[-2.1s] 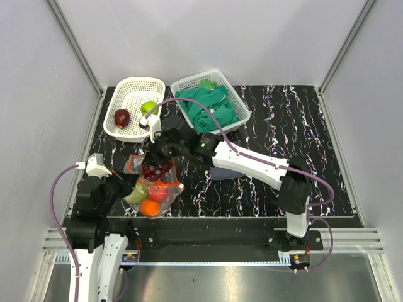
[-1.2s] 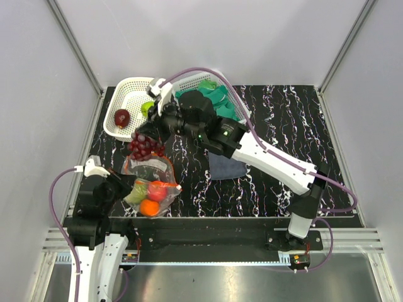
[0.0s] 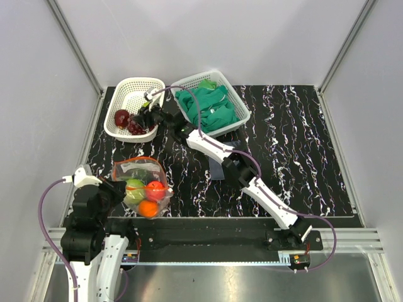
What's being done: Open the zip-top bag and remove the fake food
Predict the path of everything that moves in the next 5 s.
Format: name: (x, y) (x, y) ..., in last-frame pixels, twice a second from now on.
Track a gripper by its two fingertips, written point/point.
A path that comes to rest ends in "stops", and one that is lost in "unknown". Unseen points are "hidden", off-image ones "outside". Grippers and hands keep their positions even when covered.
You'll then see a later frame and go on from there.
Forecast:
clear zip-top bag with orange zipper: (144, 186) (145, 186) (149, 183) (151, 183) (153, 184) (154, 186) (155, 187) (156, 187) (157, 186) (158, 182) (157, 180)
bright red round fruit: (155, 191) (156, 191) (157, 191) (158, 190) (159, 190) (159, 191) (159, 192) (159, 189) (158, 174) (151, 161) (149, 150)
orange: (148, 208) (149, 208) (149, 206) (149, 204) (149, 203) (149, 203) (148, 203) (148, 203) (152, 203) (160, 199) (164, 196)
pale green cabbage-like vegetable: (134, 191) (135, 191) (134, 190) (136, 188) (137, 187) (138, 187) (139, 187) (140, 187) (145, 187) (147, 184) (148, 183)
dark red apple: (122, 118) (127, 103) stops
robot's left gripper: (124, 182)/(124, 182) (127, 176)/(127, 176) (132, 170)/(132, 170) (136, 167)/(136, 167) (138, 166)/(138, 166) (140, 167)/(140, 167) (142, 170)/(142, 170) (143, 171)/(143, 171) (142, 171)/(142, 171) (141, 170)/(141, 170) (139, 171)/(139, 171)
robot's right gripper: (132, 118)/(138, 112) (138, 117)/(153, 108) (153, 138)/(164, 131) (149, 170)/(152, 167) (152, 181)/(155, 178) (153, 190)/(163, 180) (155, 196)/(167, 185) (155, 195)/(166, 185) (153, 182)/(164, 170) (150, 164)/(163, 155) (146, 157)/(159, 148)

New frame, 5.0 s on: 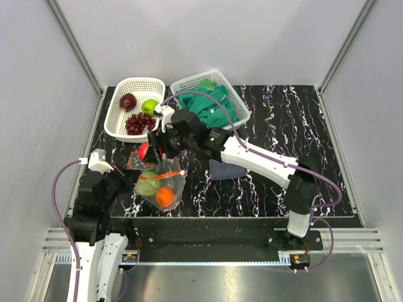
clear zip-top bag with orange zipper: (157, 180) (156, 179) (155, 178) (154, 178) (154, 178) (154, 179) (157, 179) (159, 179) (160, 182) (159, 187) (159, 190)
bright red round fruit: (149, 152) (148, 134) (148, 116) (145, 123) (145, 128) stops
orange: (164, 196) (164, 196) (164, 196) (164, 196) (164, 197) (164, 198) (163, 197) (163, 196) (161, 197) (158, 200) (155, 201)
robot's left gripper: (139, 170)/(139, 170) (136, 170)/(136, 170) (135, 172)/(135, 172) (135, 172)/(135, 172) (135, 172)/(135, 172) (133, 168)/(133, 168) (138, 162)/(138, 162) (141, 159)/(141, 159) (145, 161)/(145, 161) (145, 168)/(145, 168) (145, 173)/(145, 173)
robot's right gripper: (145, 159)/(158, 150) (143, 118)/(156, 110) (141, 113)/(151, 106) (140, 119)/(151, 110) (143, 110)/(158, 104) (147, 139)/(154, 134) (153, 164)/(155, 162) (158, 175)/(160, 173) (159, 188)/(165, 184) (154, 199)/(165, 191) (148, 204)/(159, 197)

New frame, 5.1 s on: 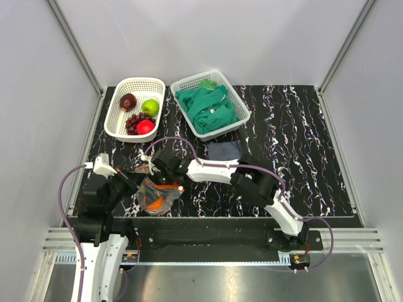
clear zip-top bag with orange zipper: (159, 190) (157, 188) (160, 183) stops
orange: (154, 201) (156, 194) (152, 170) (151, 168) (140, 145) (142, 119) (147, 112) (149, 112) stops
robot's left gripper: (145, 174)/(145, 174) (139, 175)/(139, 175) (142, 172)/(142, 172) (143, 173)/(143, 173) (138, 173)/(138, 173) (134, 176)/(134, 176) (134, 177)/(134, 177) (134, 177)/(134, 177) (136, 172)/(136, 172) (139, 167)/(139, 167) (140, 167)/(140, 167)
robot's right gripper: (148, 204)/(158, 197) (152, 195)/(161, 188) (145, 176)/(154, 169) (145, 173)/(155, 166) (136, 156)/(146, 148) (139, 111)/(149, 105) (142, 112)/(151, 107) (138, 111)/(152, 104) (148, 111)/(163, 106) (153, 160)/(167, 149) (149, 155)/(157, 148)

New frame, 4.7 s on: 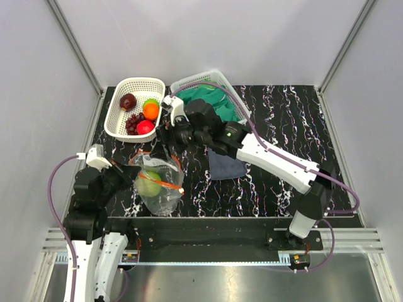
pale green cabbage-like vegetable: (149, 184) (149, 184) (150, 184) (148, 186) (147, 188) (146, 188) (149, 182) (155, 184) (160, 183) (160, 178) (161, 186)
robot's left gripper: (139, 167)/(139, 167) (141, 167)/(141, 167) (145, 164)/(145, 164) (147, 167)/(147, 167) (149, 171)/(149, 171) (149, 173)/(149, 173) (141, 174)/(141, 174) (136, 171)/(136, 171) (137, 171)/(137, 171) (137, 172)/(137, 172) (146, 176)/(146, 176)
robot's right gripper: (151, 155)/(164, 144) (153, 158)/(156, 156) (153, 173)/(155, 172) (150, 183)/(161, 176) (145, 189)/(159, 183) (144, 190)/(155, 185) (150, 183)/(155, 181) (157, 188)/(162, 184) (163, 188)/(168, 183) (162, 181)/(167, 176) (159, 193)/(171, 183)

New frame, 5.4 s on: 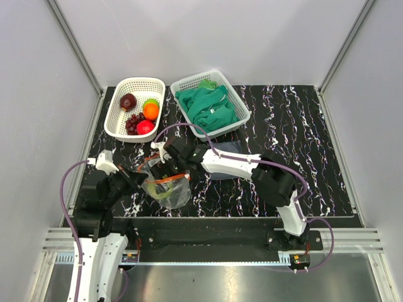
clear zip-top bag with orange zipper: (166, 182) (164, 182) (162, 183) (159, 181) (160, 181) (161, 180) (157, 181) (152, 180) (149, 175) (147, 175) (146, 175)
pale green cabbage-like vegetable: (161, 185) (156, 187) (155, 188) (154, 186) (153, 183) (151, 178) (147, 174) (144, 171) (143, 166) (133, 130) (132, 109)
robot's left gripper: (146, 174)/(146, 174) (147, 174)/(147, 174) (147, 174)/(147, 174) (138, 175)/(138, 175) (138, 177)/(138, 177) (137, 176)/(137, 176) (136, 175)/(136, 175) (138, 177)/(138, 177) (129, 182)/(129, 182) (130, 180)/(130, 180) (127, 183)/(127, 183)
robot's right gripper: (158, 192)/(170, 181) (154, 188)/(165, 179) (154, 191)/(163, 184) (159, 189)/(162, 186) (157, 186)/(160, 183) (153, 181)/(156, 177) (150, 175)/(154, 169) (146, 175)/(151, 169) (150, 168)/(154, 162) (140, 146)/(144, 140) (133, 112)/(138, 108)

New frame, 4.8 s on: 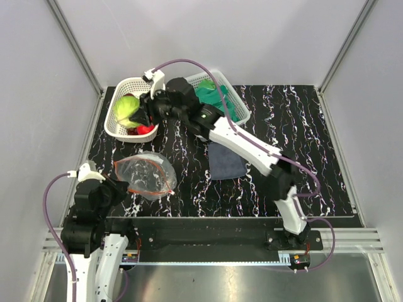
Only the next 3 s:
clear zip-top bag with orange zipper: (146, 176) (146, 175) (146, 175) (147, 174) (148, 173) (156, 167) (165, 165)
pale green cabbage-like vegetable: (128, 111) (137, 106) (133, 106) (129, 106) (135, 106) stops
dark red apple: (128, 102) (128, 102) (128, 102) (130, 99) (133, 93) stops
robot's left gripper: (127, 183)/(127, 183) (128, 183)/(128, 183) (128, 183)/(128, 183) (128, 183)/(128, 183) (129, 180)/(129, 180) (149, 154)/(149, 154) (147, 165)/(148, 163)
robot's right gripper: (132, 117)/(138, 113) (139, 110)/(145, 107) (136, 113)/(148, 104) (135, 105)/(149, 96) (141, 104)/(157, 97) (172, 124)/(190, 117) (179, 136)/(196, 129)

